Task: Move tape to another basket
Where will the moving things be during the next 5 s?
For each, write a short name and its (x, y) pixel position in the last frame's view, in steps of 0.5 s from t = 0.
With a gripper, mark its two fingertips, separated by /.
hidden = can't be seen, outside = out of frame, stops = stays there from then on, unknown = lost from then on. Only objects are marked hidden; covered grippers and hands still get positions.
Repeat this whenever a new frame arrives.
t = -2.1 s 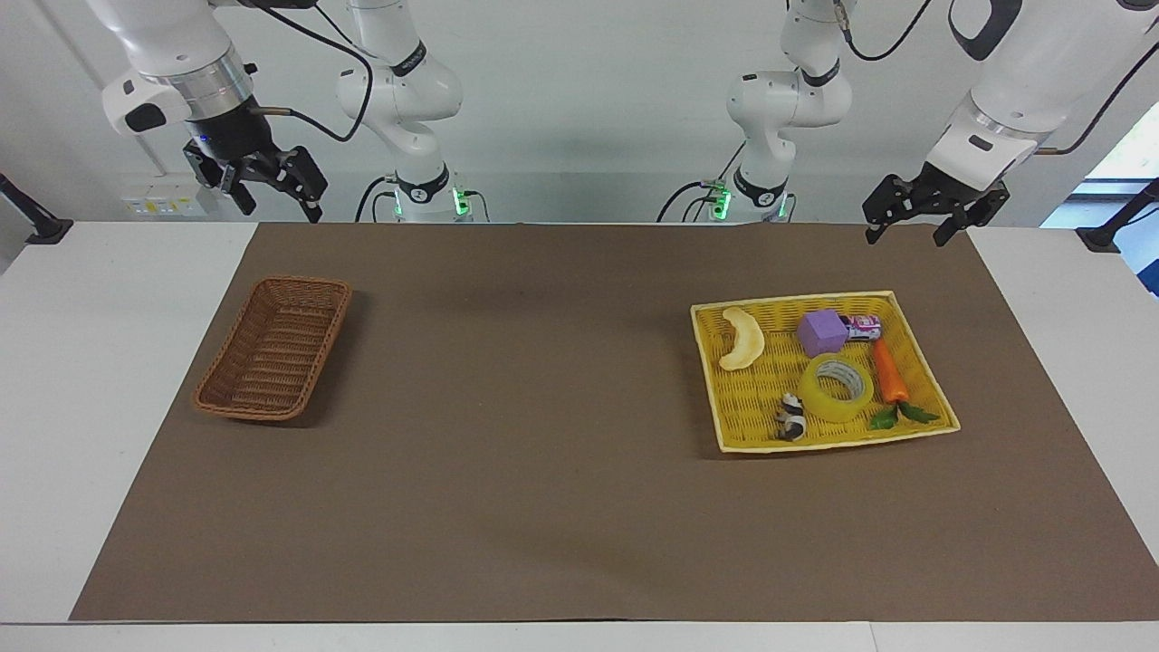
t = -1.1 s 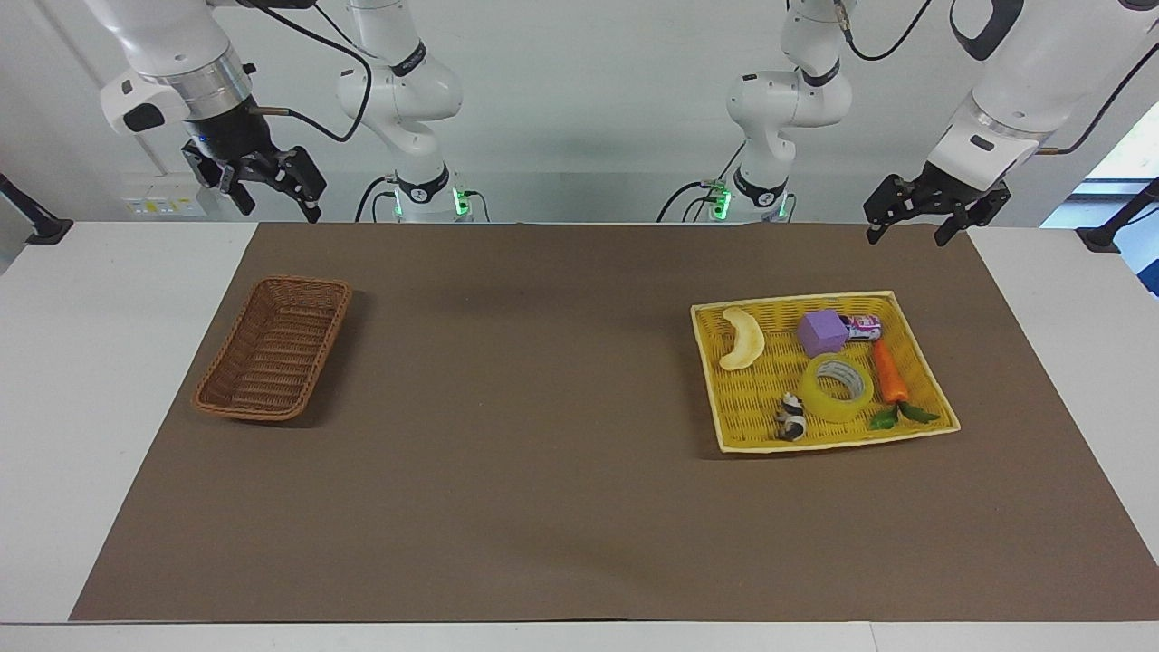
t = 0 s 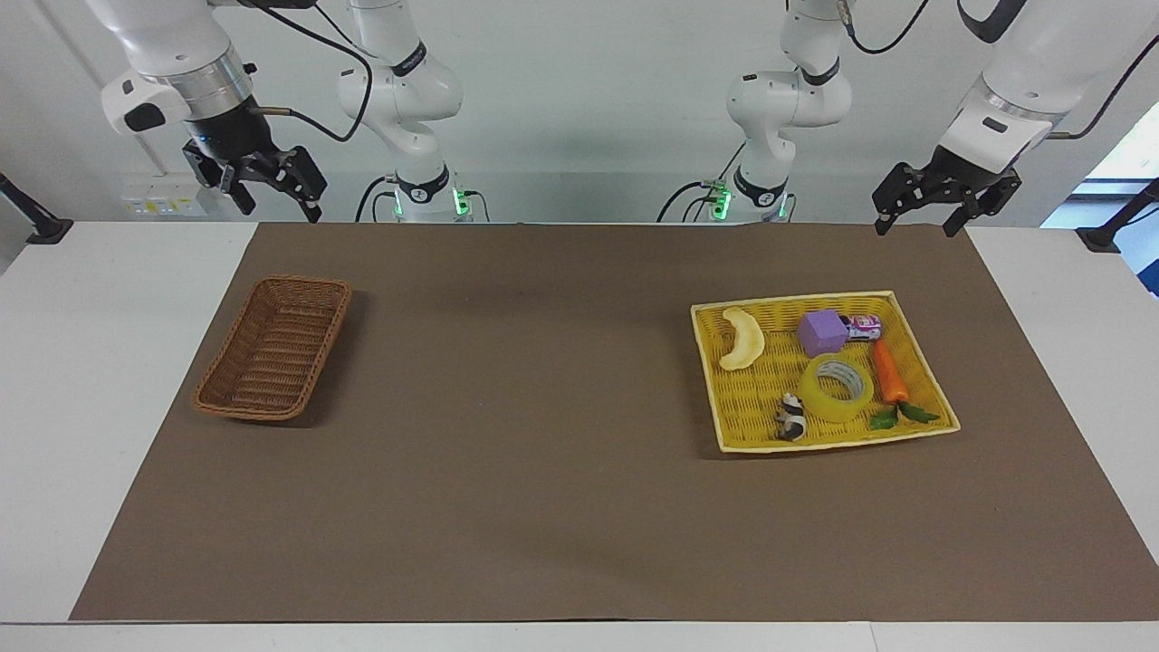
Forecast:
yellow tape roll: (835, 386) (835, 386) (835, 386) (835, 386) (835, 386) (835, 383) (835, 379) (837, 375) (854, 373) (874, 342) (859, 309)
robot's left gripper: (884, 230)/(947, 231) (879, 237)/(941, 238) (887, 281)/(943, 278) (864, 326)/(915, 322) (845, 361)/(893, 357) (852, 375)/(896, 369) (845, 377)/(870, 373) (850, 377)/(861, 375) (870, 377)/(881, 375) (887, 351)/(899, 349) (880, 313)/(893, 312)
robot's right gripper: (252, 209)/(314, 217) (252, 209)/(314, 217) (252, 209)/(314, 217) (252, 209)/(314, 217) (252, 209)/(314, 217) (252, 209)/(314, 217) (252, 209)/(314, 217) (252, 209)/(314, 217) (252, 209)/(314, 217) (273, 211)/(335, 215) (357, 214)/(415, 214)

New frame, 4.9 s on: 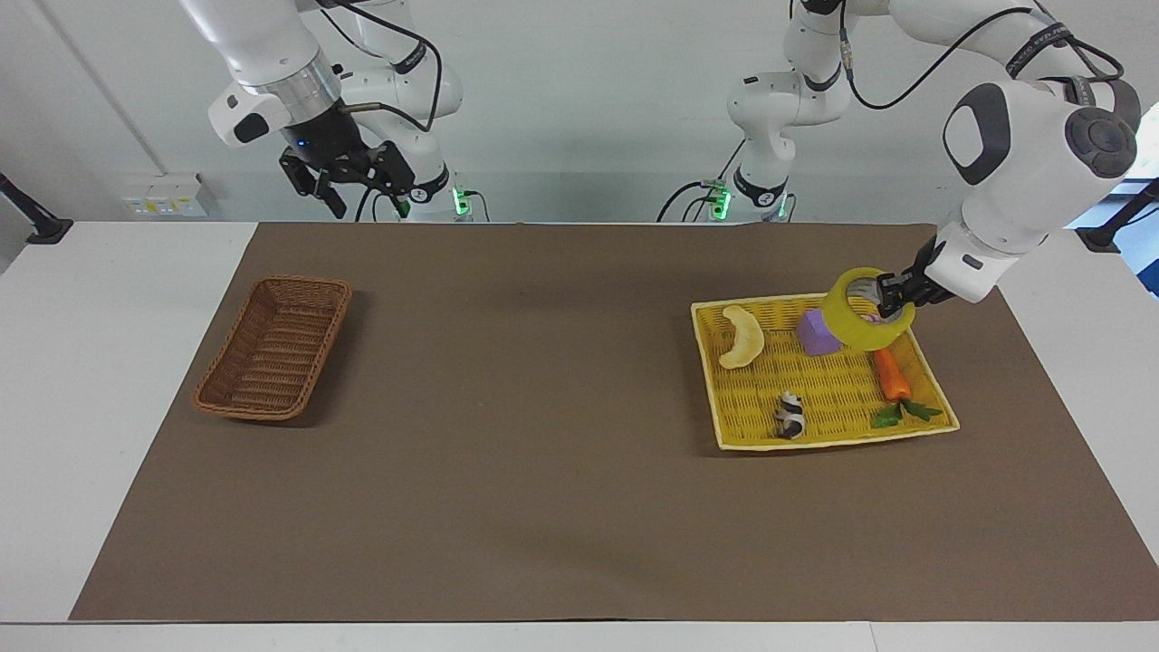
yellow tape roll: (867, 310) (796, 304) (712, 287) (644, 275) (616, 273) (607, 273) (604, 270) (591, 271) (556, 264) (466, 244) (362, 247)
robot's left gripper: (885, 313)/(898, 312) (814, 310)/(827, 310) (724, 291)/(737, 290) (659, 281)/(671, 281) (632, 283)/(643, 284) (624, 283)/(635, 284) (623, 280)/(635, 283) (615, 264)/(662, 274) (671, 280)/(719, 284) (762, 310)/(810, 303) (845, 307)/(899, 305)
robot's right gripper: (345, 213)/(404, 212) (420, 227)/(461, 234) (512, 258)/(554, 267) (569, 269)/(615, 273) (568, 275)/(616, 274) (571, 276)/(610, 273) (586, 278)/(593, 277) (576, 277)/(578, 277) (546, 270)/(548, 270) (461, 252)/(462, 252) (330, 254)/(332, 254)

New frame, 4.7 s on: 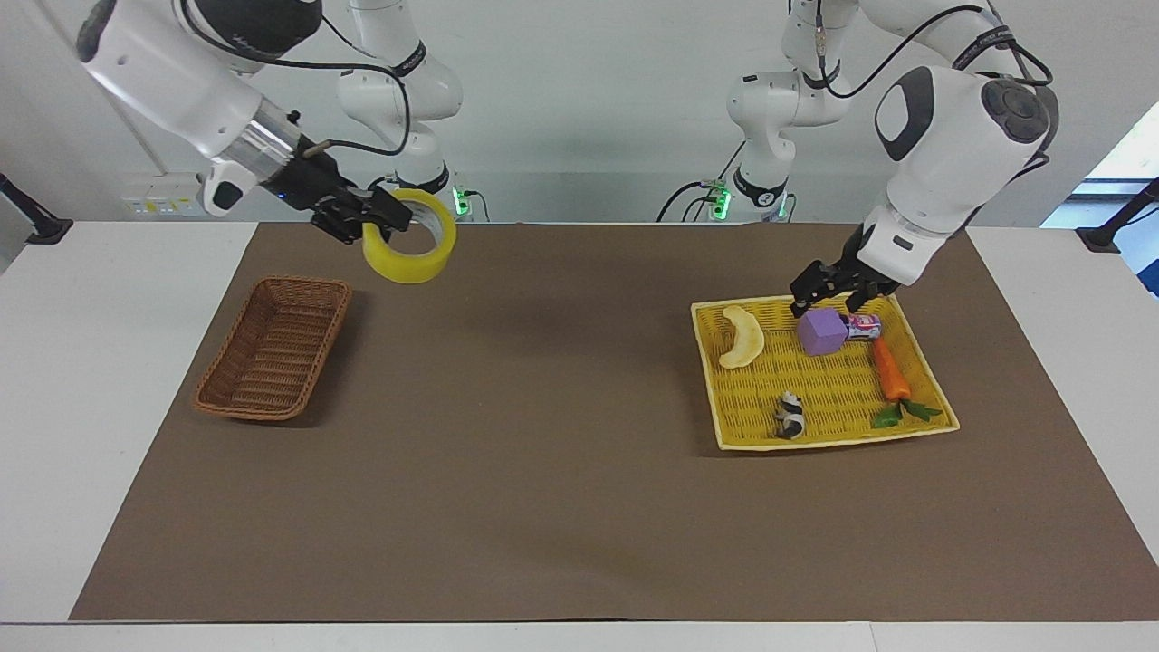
yellow tape roll: (409, 235) (325, 256) (283, 299) (276, 320) (282, 324) (279, 333) (268, 352) (261, 367) stops
robot's left gripper: (798, 313)/(849, 308) (864, 293)/(923, 290) (883, 250)/(947, 251) (883, 248)/(947, 249) (899, 242)/(962, 242) stops
robot's right gripper: (398, 245)/(400, 245) (309, 265)/(310, 265) (254, 321)/(255, 321) (259, 331)/(261, 330) (270, 332)/(271, 332) (266, 339)/(270, 338) (233, 347)/(278, 332) (240, 317)/(303, 304) (247, 233)/(313, 233) (272, 195)/(334, 200) (336, 183)/(397, 191)

